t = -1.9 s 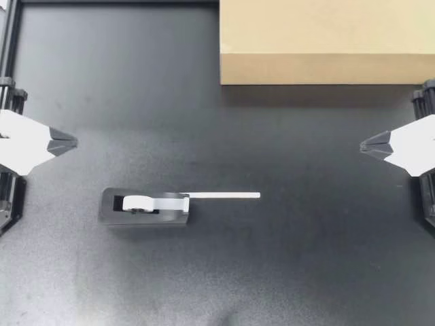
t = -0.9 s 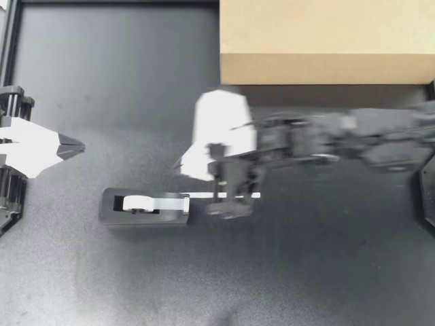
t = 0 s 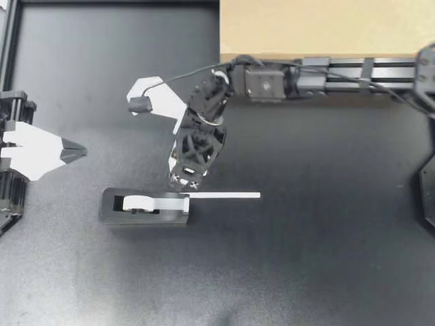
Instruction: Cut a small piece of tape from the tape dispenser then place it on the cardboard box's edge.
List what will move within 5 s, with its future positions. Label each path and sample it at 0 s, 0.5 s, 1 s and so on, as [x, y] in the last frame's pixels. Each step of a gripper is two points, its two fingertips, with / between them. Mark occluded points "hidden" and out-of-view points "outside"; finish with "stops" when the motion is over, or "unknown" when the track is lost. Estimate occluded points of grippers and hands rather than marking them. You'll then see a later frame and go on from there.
small piece of translucent tape: [171, 204] [171, 204] [171, 204] [171, 204] [171, 204] [178, 203] [194, 204] [204, 203] [207, 202] [206, 184] [213, 168]
robot's left gripper: [73, 152]/[73, 152] [73, 154]/[73, 154] [73, 154]/[73, 154] [74, 155]/[74, 155] [74, 154]/[74, 154] [74, 155]/[74, 155] [74, 155]/[74, 155] [74, 154]/[74, 154] [77, 155]/[77, 155] [102, 155]/[102, 155] [140, 152]/[140, 157]
robot's right gripper: [176, 184]/[176, 184] [164, 192]/[169, 178] [167, 201]/[173, 185] [169, 210]/[175, 195] [169, 200]/[169, 198] [169, 198]/[169, 197] [190, 201]/[191, 199] [201, 202]/[201, 201] [205, 197]/[206, 196] [208, 175]/[208, 174] [220, 165]/[220, 164]

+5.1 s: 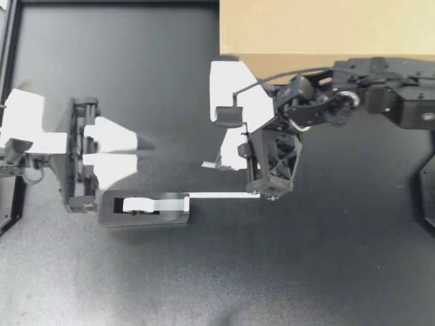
small piece of translucent tape: [215, 166] [213, 156] [199, 154] [194, 151] [195, 151] [196, 150] [215, 92] [229, 46] [228, 43] stops
robot's left gripper: [144, 145]/[144, 164] [171, 135]/[172, 173] [179, 135]/[180, 172] [180, 141]/[181, 166] [181, 153]/[181, 153] [181, 153]/[181, 153] [195, 91]/[195, 91] [215, 49]/[215, 49] [214, 46]/[214, 46] stops
robot's right gripper: [221, 162]/[221, 160] [220, 152]/[220, 150] [204, 149]/[204, 147] [199, 147]/[199, 145] [200, 147]/[200, 145] [199, 165]/[198, 130] [239, 104]/[246, 70] [257, 46]/[259, 40] [246, 45]/[247, 44] [235, 43]/[235, 42] [229, 40]/[230, 39]

